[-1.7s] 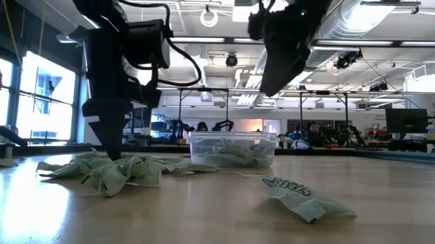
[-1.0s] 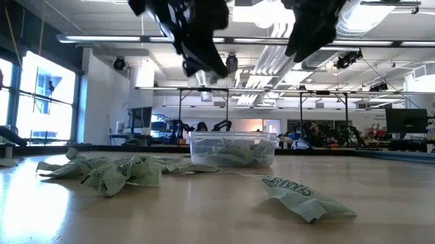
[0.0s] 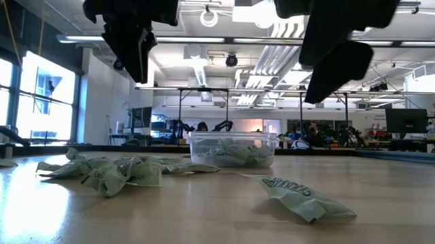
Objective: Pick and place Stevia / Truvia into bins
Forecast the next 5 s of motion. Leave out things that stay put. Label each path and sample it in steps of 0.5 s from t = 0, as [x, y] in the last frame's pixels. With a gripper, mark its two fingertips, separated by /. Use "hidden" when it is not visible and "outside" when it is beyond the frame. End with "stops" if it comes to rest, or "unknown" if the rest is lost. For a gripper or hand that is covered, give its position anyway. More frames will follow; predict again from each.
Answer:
green Stevia packet: [302, 198] [311, 190] [320, 183] [326, 178] [326, 178] [326, 178] [327, 177] [313, 168] [276, 137] [254, 118] [257, 129]
robot's left gripper: [144, 82]/[139, 81] [138, 79]/[130, 80] [137, 79]/[129, 80] [137, 79]/[130, 80] [137, 79]/[131, 80] [135, 80]/[130, 80] [135, 80]/[129, 80] [129, 80]/[122, 82] [90, 101]/[84, 103] [107, 96]/[107, 93] [161, 110]/[164, 107]
robot's right gripper: [303, 68]/[307, 105] [303, 163]/[303, 168] [283, 193]/[283, 165] [312, 116]/[323, 108] [292, 135]/[325, 136] [297, 166]/[331, 162] [303, 188]/[327, 183] [310, 203]/[321, 200] [259, 113]/[259, 113] [236, 111]/[237, 111] [235, 94]/[249, 97]

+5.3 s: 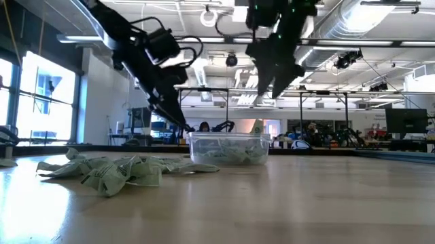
green Stevia packet: [257, 129] [257, 129] [249, 129] [248, 133] [239, 131] [235, 137] [234, 144] stops
robot's left gripper: [183, 126]/[186, 124] [186, 130]/[189, 128] [179, 133]/[182, 131] [180, 132]/[183, 130] [184, 130]/[187, 128] [188, 128]/[191, 125] [188, 129]/[191, 126] [189, 134]/[190, 131] [195, 144]/[195, 145] [195, 155]/[194, 156] [194, 158]/[193, 159]
robot's right gripper: [260, 97]/[273, 100] [262, 115]/[273, 122] [244, 117]/[251, 123] [239, 110]/[246, 115] [254, 128]/[257, 130] [239, 125]/[240, 126] [233, 136]/[234, 136] [233, 121]/[234, 122] [260, 121]/[268, 125] [266, 123]/[273, 127] [269, 125]/[274, 127]

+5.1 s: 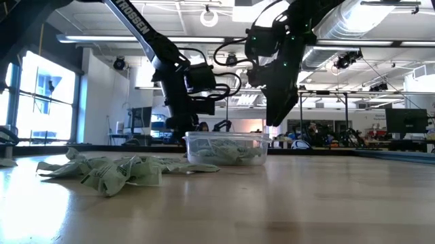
green Stevia packet: [194, 155] [203, 139] [211, 123] [215, 130] [219, 136] [222, 141] [225, 139] [226, 139] [225, 140] [226, 135] [227, 128]
green Stevia packet: hidden hidden hidden hidden hidden hidden hidden [195, 153] [173, 155] [167, 155] [167, 155]
robot's left gripper: [194, 158]/[194, 159] [194, 139]/[194, 139] [212, 125]/[212, 124] [225, 130]/[227, 129] [229, 100]/[237, 95] [224, 138]/[229, 135] [223, 156]/[227, 155] [211, 158]/[214, 158] [209, 126]/[210, 126] [236, 131]/[238, 130] [190, 105]/[196, 104]
robot's right gripper: [269, 125]/[274, 127] [265, 106]/[274, 109] [284, 90]/[297, 92] [301, 101]/[308, 105] [293, 85]/[301, 90] [285, 87]/[299, 94] [286, 90]/[301, 96] [286, 90]/[301, 97] [287, 91]/[300, 97] [295, 93]/[304, 99] [292, 91]/[300, 98]

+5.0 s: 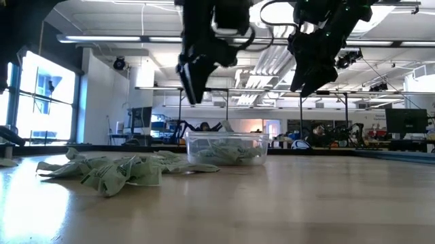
green Stevia packet: [227, 128] [227, 128] [227, 128] [227, 128] [227, 128] [229, 129] [233, 132] [238, 136] [233, 135] [228, 133] [226, 133]
green Stevia packet: [167, 155] [168, 156] [169, 157] [170, 157] [199, 120] [218, 105] [220, 124] [222, 142] [218, 143] [214, 143] [211, 143]
robot's left gripper: [190, 105]/[196, 104] [160, 152]/[155, 153] [171, 143]/[168, 140] [165, 164]/[163, 165] [181, 137]/[181, 137] [234, 109]/[234, 109] [238, 107]/[238, 107] [229, 138]/[229, 138] [218, 128]/[219, 126] [203, 123]/[206, 117] [160, 143]/[151, 141]
robot's right gripper: [292, 91]/[300, 98] [293, 94]/[303, 99] [293, 95]/[305, 99] [291, 94]/[304, 99] [296, 90]/[307, 97] [306, 76]/[315, 83] [305, 75]/[315, 82] [306, 78]/[317, 84] [307, 79]/[318, 84] [309, 80]/[319, 85] [310, 81]/[320, 86]

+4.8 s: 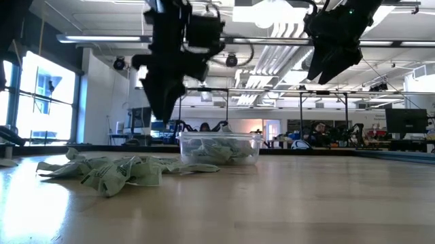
green Stevia packet: [226, 133] [226, 133] [226, 133] [226, 134] [226, 142] stops
green Stevia packet: [143, 159] [143, 158] [165, 139] [216, 118] [219, 137] [217, 142] stops
robot's left gripper: [165, 123]/[157, 121] [144, 156]/[133, 154] [146, 159]/[146, 159] [226, 107]/[226, 107] [215, 136]/[216, 135] [218, 123]/[218, 120] [206, 125]/[205, 122] [191, 107]/[190, 103] [109, 110]/[109, 107] [137, 140]/[125, 141] [138, 152]/[123, 154]

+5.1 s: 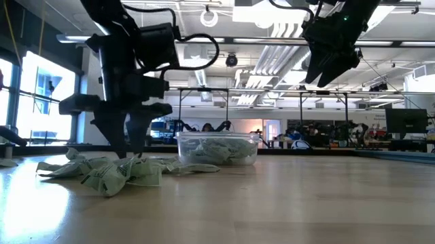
green Stevia packet: [165, 161] [165, 161] [165, 161] [165, 161] [165, 161] [165, 161] [165, 159] [155, 137] [199, 115] [238, 122] [243, 133]
robot's left gripper: [139, 157]/[124, 159] [134, 164]/[131, 165] [184, 113]/[184, 113] [205, 128]/[205, 127] [164, 119]/[149, 115] [158, 149]/[141, 151] [165, 162]/[152, 164] [138, 159]/[138, 159] [211, 102]/[211, 101] [237, 130]/[237, 130] [234, 135]/[233, 134]
robot's right gripper: [308, 83]/[319, 88] [309, 84]/[320, 89] [310, 85]/[320, 88] [312, 85]/[322, 89] [313, 86]/[321, 89] [314, 87]/[323, 89] [317, 88]/[326, 90] [317, 88]/[326, 89] [313, 86]/[321, 88] [314, 91]/[323, 93] [315, 94]/[325, 96]

